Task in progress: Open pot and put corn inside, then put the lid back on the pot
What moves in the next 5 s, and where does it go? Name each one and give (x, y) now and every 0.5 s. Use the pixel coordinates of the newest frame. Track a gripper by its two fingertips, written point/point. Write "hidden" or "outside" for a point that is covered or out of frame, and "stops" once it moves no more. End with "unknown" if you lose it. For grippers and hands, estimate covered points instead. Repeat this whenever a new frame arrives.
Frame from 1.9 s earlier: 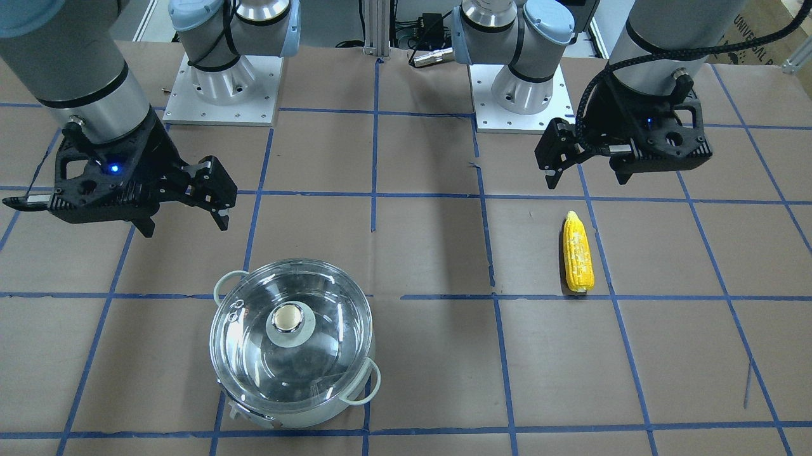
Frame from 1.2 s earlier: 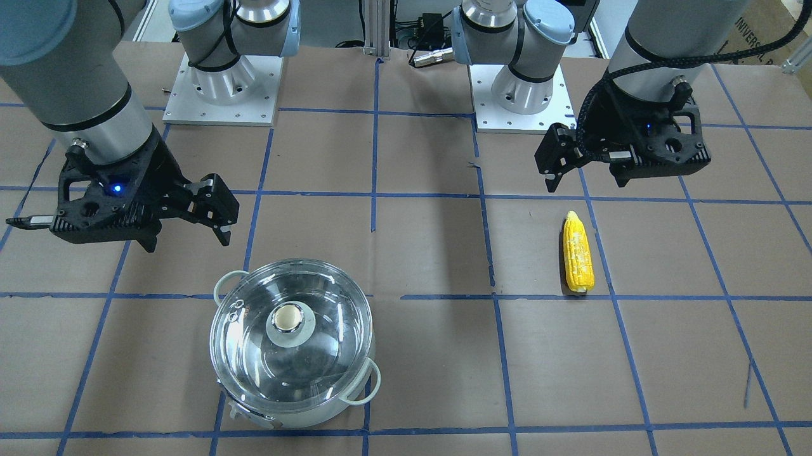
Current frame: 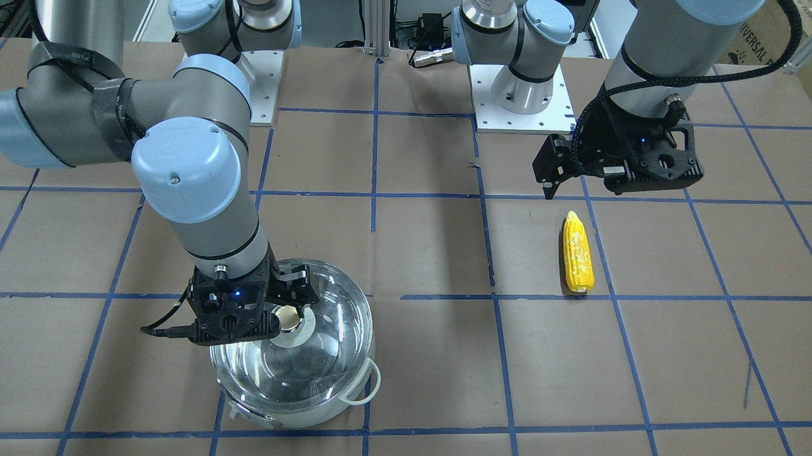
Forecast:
glass pot lid with knob: (291, 333) (291, 333) (291, 333) (273, 319) (250, 302) (227, 283) (189, 238) (155, 200) (150, 208) (144, 216) (139, 223)
yellow corn cob: (577, 252) (577, 252) (577, 252) (577, 252) (577, 252) (577, 252) (577, 252) (576, 252) (566, 254) (556, 256) (536, 261)
robot's left gripper: (612, 190)/(550, 194) (612, 190)/(549, 194) (612, 190)/(550, 194) (612, 190)/(550, 194) (612, 190)/(550, 194) (607, 197)/(546, 199) (609, 246)/(558, 244) (608, 272)/(564, 265) (595, 269)/(557, 261) (579, 268)/(560, 266) (536, 273)/(521, 272)
robot's right gripper: (300, 312)/(237, 320) (309, 322)/(247, 330) (315, 323)/(258, 330) (309, 323)/(272, 328) (306, 313)/(271, 318) (246, 269)/(205, 275) (165, 188)/(122, 192) (169, 184)/(131, 187) (164, 191)/(124, 193) (154, 201)/(112, 203) (153, 204)/(112, 206)

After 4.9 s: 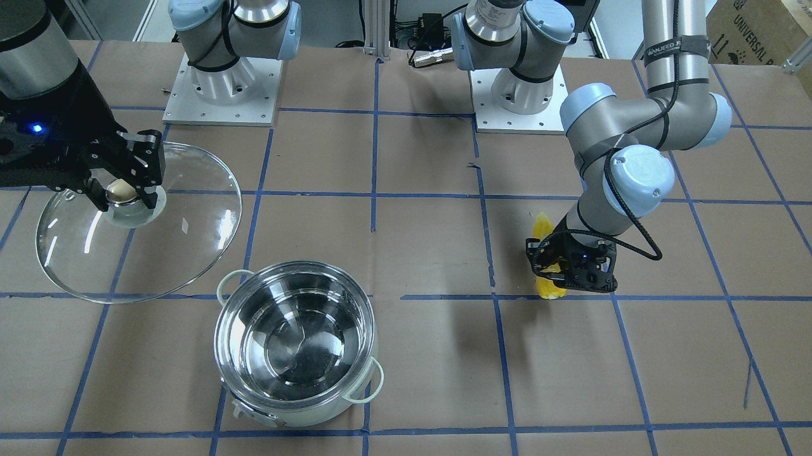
glass pot lid with knob: (140, 223) (136, 220) (133, 218) (132, 218) (133, 221) (133, 224) (157, 242) (201, 273) (233, 297) (264, 322) (276, 329)
yellow corn cob: (547, 257) (466, 284) (384, 310) (341, 327) (330, 335) (320, 342) stops
robot's left gripper: (544, 272)/(529, 270) (462, 293)/(445, 292) (366, 325)/(347, 325) (329, 352)/(312, 351) (347, 357)/(299, 354) (415, 338)/(354, 331) (533, 269)/(473, 260) (585, 186)/(524, 182) (590, 172)/(528, 171) (600, 170)/(537, 164) (603, 172)/(540, 166)
robot's right gripper: (154, 204)/(112, 206) (150, 205)/(109, 207) (147, 201)/(106, 202) (141, 199)/(99, 200) (141, 200)/(99, 201) (146, 203)/(104, 204) (156, 218)/(116, 218) (229, 262)/(189, 264) (286, 316)/(249, 320) (296, 319)/(260, 325) (298, 317)/(264, 322)

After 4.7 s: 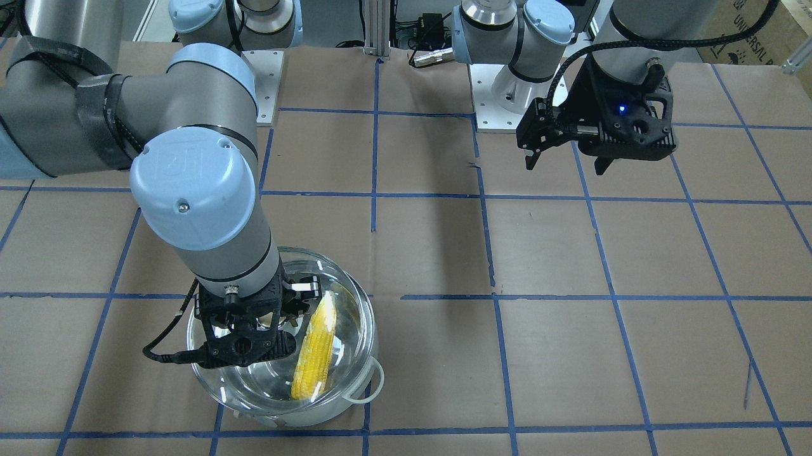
glass pot lid with knob: (274, 329) (278, 329) (281, 328) (284, 329) (287, 329) (289, 330) (290, 331) stops
robot's right gripper: (297, 319)/(262, 324) (297, 317)/(263, 322) (296, 320)/(263, 325) (299, 321)/(266, 326) (303, 321)/(270, 326) (305, 323)/(272, 328) (307, 323)/(274, 328) (308, 323)/(274, 328) (309, 328)/(273, 334) (316, 329)/(262, 338) (282, 296)/(224, 303)

